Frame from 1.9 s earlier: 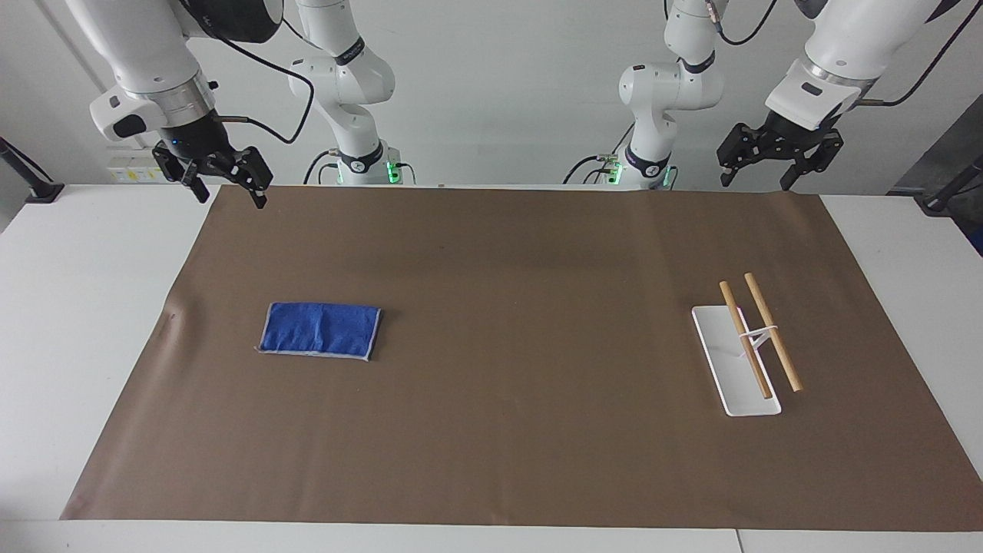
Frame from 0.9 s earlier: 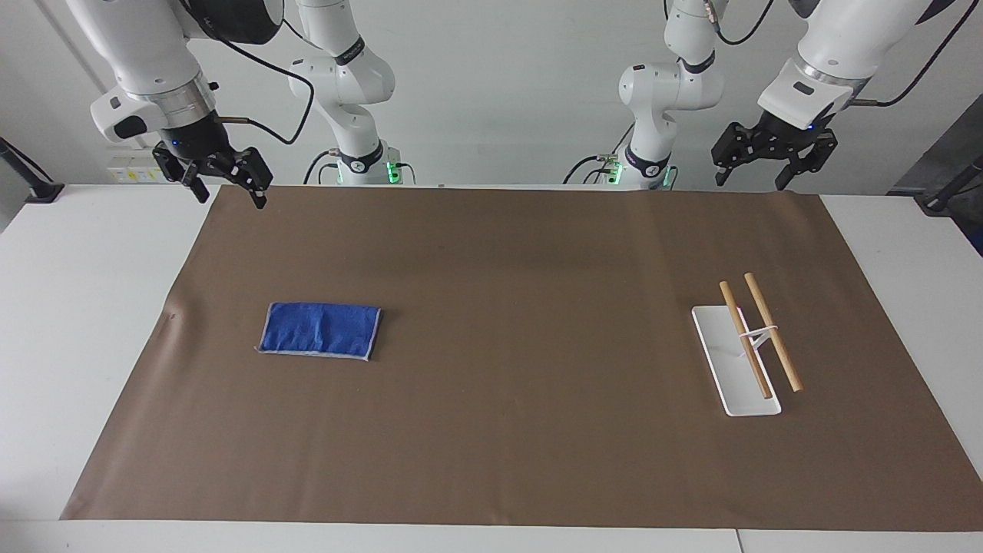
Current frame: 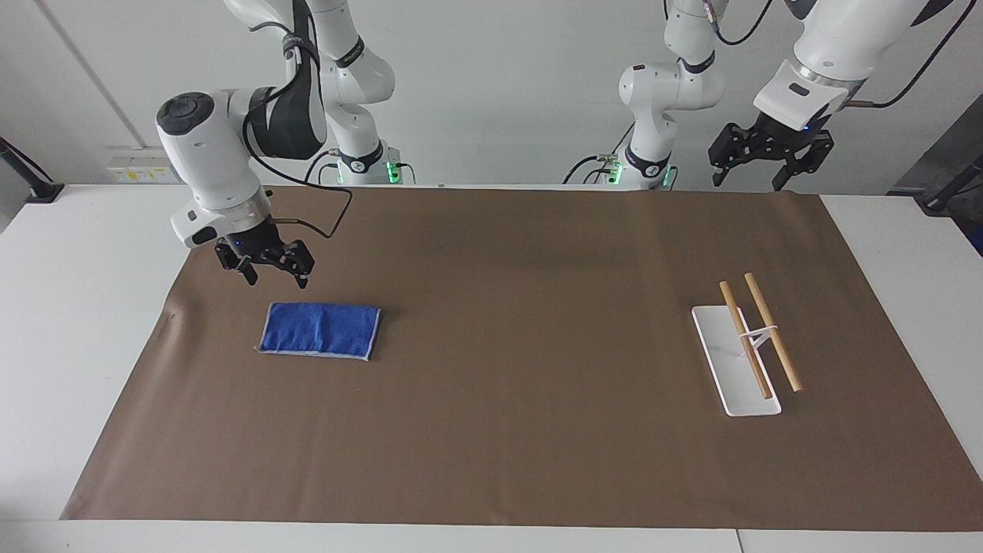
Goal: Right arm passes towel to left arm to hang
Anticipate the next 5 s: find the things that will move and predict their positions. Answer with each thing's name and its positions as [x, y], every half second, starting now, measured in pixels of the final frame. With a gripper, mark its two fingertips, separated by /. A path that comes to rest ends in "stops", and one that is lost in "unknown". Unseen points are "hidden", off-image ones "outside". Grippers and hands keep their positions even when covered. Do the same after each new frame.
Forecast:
blue towel: [319, 330] [319, 330] [319, 330] [320, 331] [328, 336] [361, 327] [413, 308] [475, 276] [514, 258] [537, 250] [541, 247]
robot's left gripper: [719, 182]/[775, 186] [718, 188]/[773, 191] [717, 187]/[773, 190] [717, 188]/[773, 191] [713, 189]/[769, 193] [714, 191]/[769, 194] [695, 205]/[742, 206] [664, 227]/[694, 227] [628, 237]/[644, 240] [590, 244]/[597, 246] [573, 243]/[568, 244]
robot's right gripper: [254, 280]/[301, 283] [279, 323]/[322, 326] [290, 333]/[331, 335] [297, 340]/[331, 341] [324, 343]/[326, 343] [350, 339]/[351, 339] [399, 304]/[401, 303] [461, 276]/[462, 276] [506, 257]/[507, 256] [528, 251]/[528, 251] [529, 251]/[529, 250]

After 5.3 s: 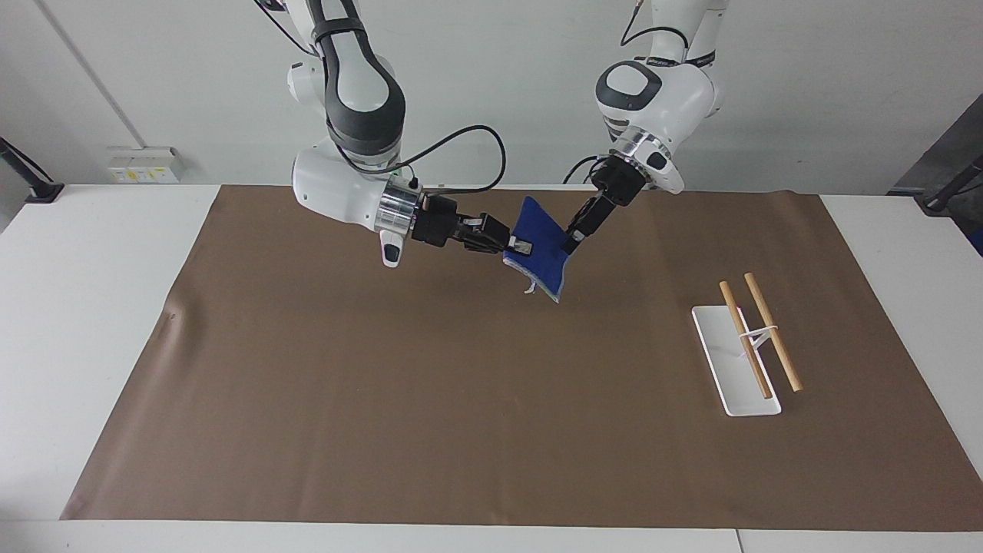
blue towel: [541, 247] [542, 248] [552, 264] [575, 287] [642, 310] [725, 329] [764, 336] [771, 340] stops
robot's left gripper: [567, 252]/[561, 250] [565, 262]/[564, 262] [570, 264]/[570, 264] [591, 275]/[590, 275] [671, 303]/[670, 302] [757, 321]/[756, 321] [815, 326]/[814, 326] [831, 333]/[830, 332] [849, 332]/[848, 332] [870, 330]/[829, 325] [880, 327]/[833, 320]
robot's right gripper: [529, 251]/[529, 250] [528, 251]/[529, 251] [524, 255]/[527, 253] [456, 289]/[489, 277] [370, 309]/[417, 304] [291, 281]/[343, 283] [218, 214]/[271, 222] [217, 204]/[270, 211] stops

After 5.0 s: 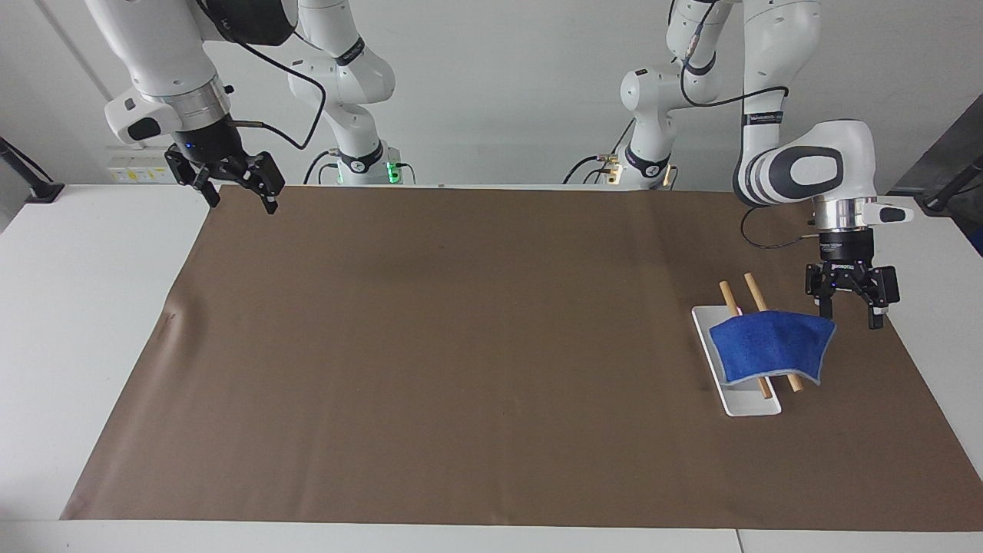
robot's left gripper: [880, 328]/[834, 320] [879, 328]/[856, 320] [832, 350]/[840, 346] [753, 351]/[781, 357] [695, 323]/[729, 341] [665, 295]/[708, 312] [701, 260]/[755, 269] [737, 216]/[794, 221] [749, 203]/[806, 206] [754, 199]/[810, 202] [755, 189]/[812, 192]

